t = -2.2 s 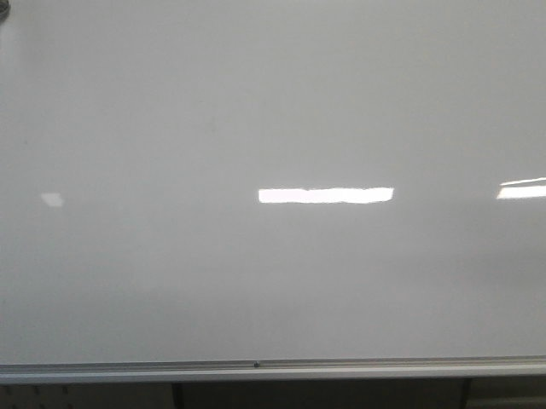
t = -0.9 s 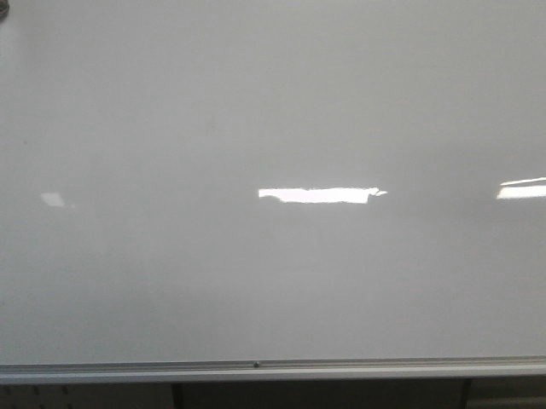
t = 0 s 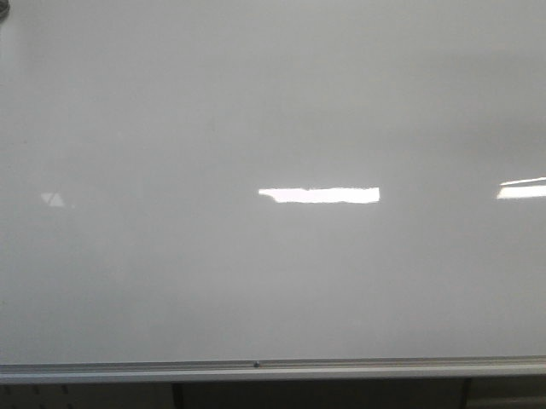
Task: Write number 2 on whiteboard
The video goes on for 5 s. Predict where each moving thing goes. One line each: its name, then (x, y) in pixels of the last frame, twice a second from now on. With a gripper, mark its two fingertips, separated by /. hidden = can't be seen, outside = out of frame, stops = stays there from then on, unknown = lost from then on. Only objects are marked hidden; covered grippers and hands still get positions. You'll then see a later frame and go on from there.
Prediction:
whiteboard marker with taped magnet: (2, 8) (2, 8) (2, 8) (2, 8) (2, 8) (2, 8) (2, 8) hidden hidden hidden (258, 15)
left gripper: outside outside outside outside (0, 66)/(12, 36) (1, 52)/(15, 19) (2, 38)/(19, 3) outside outside outside (258, 62)/(273, 41)

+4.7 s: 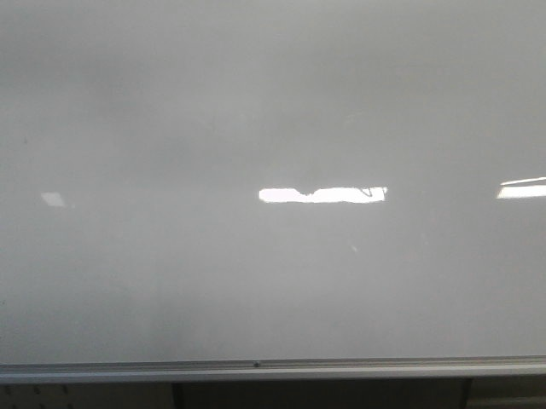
whiteboard marker with taped magnet: hidden (258, 15) (258, 19) (276, 24) (381, 30) (496, 25) (484, 13) (451, 11) (472, 23) (474, 60) (491, 77)
left gripper: outside (258, 62)/(273, 41) (256, 64)/(271, 41) (245, 61)/(261, 35) (230, 54)/(247, 26) outside outside outside outside outside outside
right gripper: outside outside outside outside outside outside (521, 22)/(515, 4) (479, 22)/(472, 5) (495, 41)/(484, 15) (497, 93)/(483, 61) (512, 121)/(496, 87)

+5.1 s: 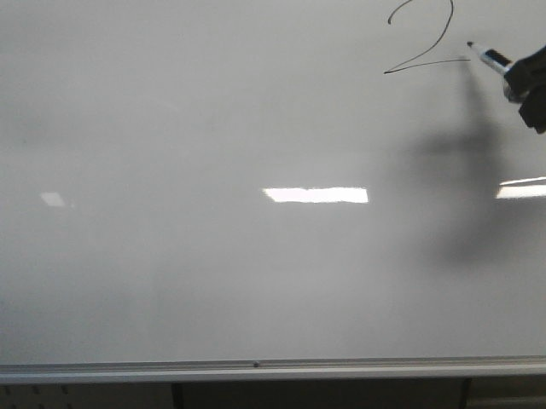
whiteboard marker with taped magnet: (508, 71) (461, 82) (417, 140) (413, 151) (414, 154) (416, 157) (295, 59) hidden hidden hidden hidden
left gripper: outside outside (280, 122)/(305, 85) (345, 200)/(368, 172) (354, 204)/(374, 181) (350, 193)/(369, 173) (239, 84)/(248, 67) outside outside (0, 87)/(7, 51) (1, 101)/(9, 63)
right gripper: (526, 117)/(510, 81) (516, 130)/(525, 86) (506, 193)/(507, 133) (507, 204)/(505, 141) (510, 205)/(505, 142) (513, 206)/(505, 143) outside outside outside outside outside

